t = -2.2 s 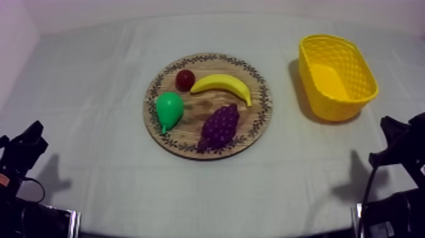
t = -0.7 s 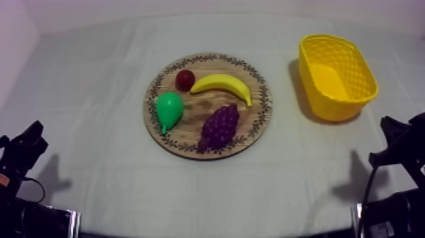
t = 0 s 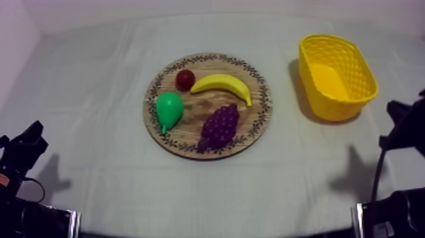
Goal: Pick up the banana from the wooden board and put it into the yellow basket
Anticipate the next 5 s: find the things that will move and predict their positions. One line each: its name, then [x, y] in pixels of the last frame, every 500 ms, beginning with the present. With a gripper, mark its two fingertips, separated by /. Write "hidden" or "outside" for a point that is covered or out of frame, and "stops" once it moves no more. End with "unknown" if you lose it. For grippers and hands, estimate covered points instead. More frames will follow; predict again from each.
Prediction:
robot's right gripper: [390, 104]/[391, 104] [382, 11]/[382, 11] outside [248, 49]/[249, 46] [238, 54]/[239, 47] [235, 56]/[239, 42] [230, 74]/[241, 33] [221, 86]/[233, 48] [217, 94]/[229, 60] [216, 94]/[229, 62] [217, 93]/[224, 72]

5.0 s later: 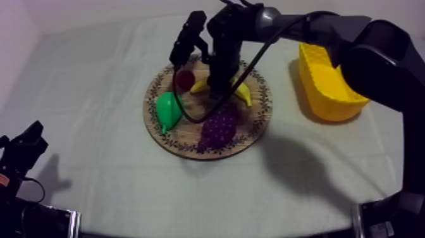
yellow toy banana: [223, 84] [224, 82] [229, 64] [267, 31] [325, 16] [352, 27] [357, 40] [347, 54] [338, 68] [336, 72] [335, 76]
small red toy fruit: [185, 80] [183, 80] [185, 80] [191, 78] [197, 77] stops
robot's right gripper: [217, 93]/[224, 72] [221, 89]/[225, 75] [223, 73]/[228, 60] [247, 33]/[255, 17] [329, 2]/outside [358, 22]/[371, 17] [343, 47]/[357, 43] [329, 66]/[343, 62] [329, 70]/[343, 66] [322, 76]/[350, 68] [321, 77]/[351, 68]

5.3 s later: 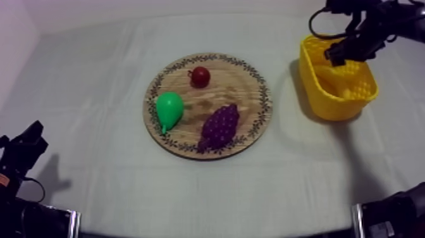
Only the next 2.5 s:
robot's right gripper: [328, 66]/[352, 58] [353, 44]/[354, 43] [383, 65]/[383, 65] [378, 116]/[379, 116] [382, 123]/[383, 123] [383, 122]/[384, 122]

